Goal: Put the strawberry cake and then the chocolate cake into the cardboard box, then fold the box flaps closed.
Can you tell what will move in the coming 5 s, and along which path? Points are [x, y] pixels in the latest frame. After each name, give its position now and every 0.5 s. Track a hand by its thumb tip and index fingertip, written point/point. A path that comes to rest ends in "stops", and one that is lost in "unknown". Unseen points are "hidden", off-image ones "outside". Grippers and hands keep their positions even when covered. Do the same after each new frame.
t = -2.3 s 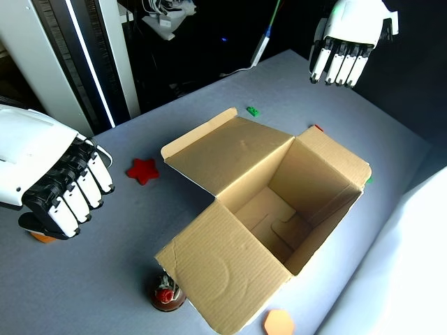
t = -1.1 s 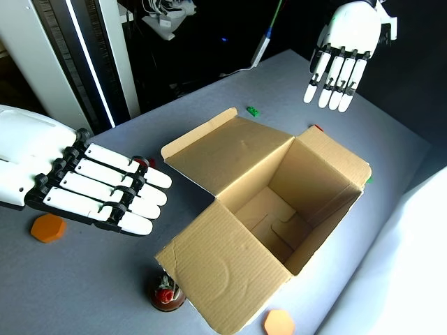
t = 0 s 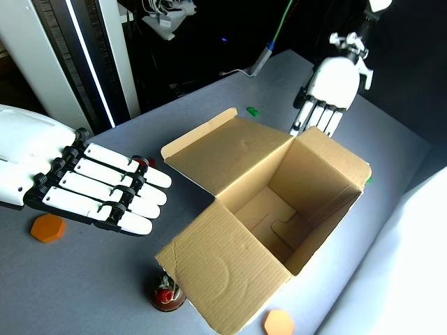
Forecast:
cream and red strawberry cake: hidden hidden hidden hidden hidden hidden hidden hidden hidden [346, 124] [358, 114]
right robot hand: [295, 106]/[288, 141] [295, 118]/[292, 150] [295, 131]/[295, 160] [295, 139]/[297, 167] [298, 143]/[299, 167] [302, 148]/[302, 167] [305, 149]/[303, 165] [307, 144]/[306, 161] [317, 134]/[318, 151] [327, 124]/[331, 141] [341, 113]/[345, 129]

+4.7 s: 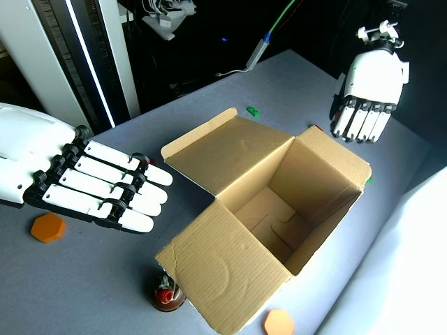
cream and red strawberry cake: [350, 120] [362, 111] [363, 112] [350, 127] [330, 146] [316, 163] [273, 218] [264, 220] [259, 217] stops
left robot hand: [117, 176]/[171, 180] [117, 176]/[171, 180] [117, 176]/[171, 181] [116, 177]/[171, 181] [114, 182]/[170, 188] [105, 191]/[168, 200] [88, 213]/[148, 266] [96, 231]/[141, 314] [119, 240]/[158, 332] [137, 242]/[177, 325] [158, 257]/[200, 331]
right robot hand: [332, 119]/[336, 137] [345, 110]/[348, 125] [345, 109]/[345, 126] [330, 122]/[328, 144] [309, 139]/[302, 163] [292, 155]/[284, 179] [282, 147]/[272, 203] [287, 125]/[292, 190] [305, 102]/[330, 158] [302, 84]/[325, 134] [291, 77]/[309, 122]

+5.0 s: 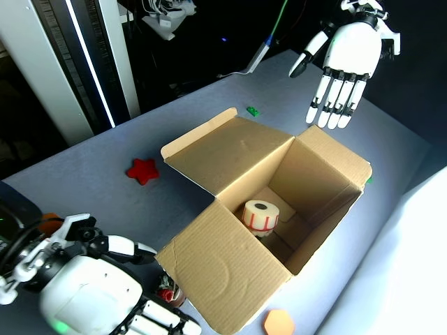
brown chocolate cake: [168, 292] [169, 289] [168, 285] [161, 278] [128, 284] [88, 309] hidden hidden hidden hidden [260, 240]
left robot hand: [158, 257]/[200, 331] [177, 255]/[207, 318] [172, 259]/[205, 315] [164, 264]/[179, 296] [136, 268]/[151, 295] [116, 272]/[136, 308] [201, 216]/[230, 234] [284, 162]/[314, 168] [278, 165]/[298, 176] [281, 165]/[323, 182] [263, 155]/[349, 179]
right robot hand: [291, 77]/[309, 122] [286, 88]/[305, 132] [295, 106]/[323, 136] [293, 108]/[322, 137] [288, 110]/[317, 136] [286, 110]/[314, 136] stops

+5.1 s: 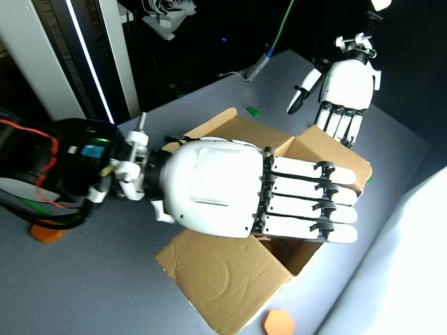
cardboard box with flaps: [269, 211] [270, 210] [268, 211] [267, 212] [267, 212] [266, 213] [267, 213] [268, 210] [269, 205] [270, 200] [272, 202]
left robot hand: [258, 152]/[355, 178] [229, 135]/[325, 180] [174, 178]/[237, 249] [130, 212]/[167, 301] [132, 214]/[170, 290] [134, 215]/[174, 279] [143, 211]/[185, 274] [161, 197]/[206, 277] [184, 183]/[235, 248] [208, 169]/[267, 211] [215, 173]/[275, 211]
right robot hand: [288, 113]/[318, 137] [293, 110]/[328, 129] [295, 104]/[328, 138] [296, 102]/[326, 147] [290, 113]/[314, 160] [283, 124]/[302, 174] [283, 128]/[301, 179] [293, 121]/[316, 172] [300, 112]/[322, 160] [305, 102]/[326, 146] [279, 107]/[292, 144]

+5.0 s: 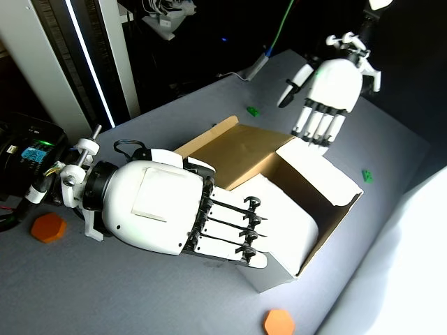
cardboard box with flaps: [272, 202] [270, 200] [268, 198] [267, 196] [273, 201] [288, 213] stops
left robot hand: [215, 173]/[275, 211] [207, 163]/[264, 208] [174, 170]/[222, 236] [140, 177]/[180, 263] [119, 181]/[155, 280] [119, 179]/[155, 281] [120, 179]/[156, 280] [122, 178]/[158, 277] [122, 178]/[157, 278] [120, 184]/[149, 272] [115, 198]/[130, 258]
right robot hand: [279, 107]/[292, 144] [265, 108]/[277, 138] [253, 105]/[265, 133] [242, 102]/[253, 127] [245, 96]/[257, 127] [268, 94]/[284, 141] [282, 123]/[303, 178] [290, 135]/[313, 190] [300, 117]/[324, 169] [308, 96]/[330, 137] [306, 88]/[321, 114]

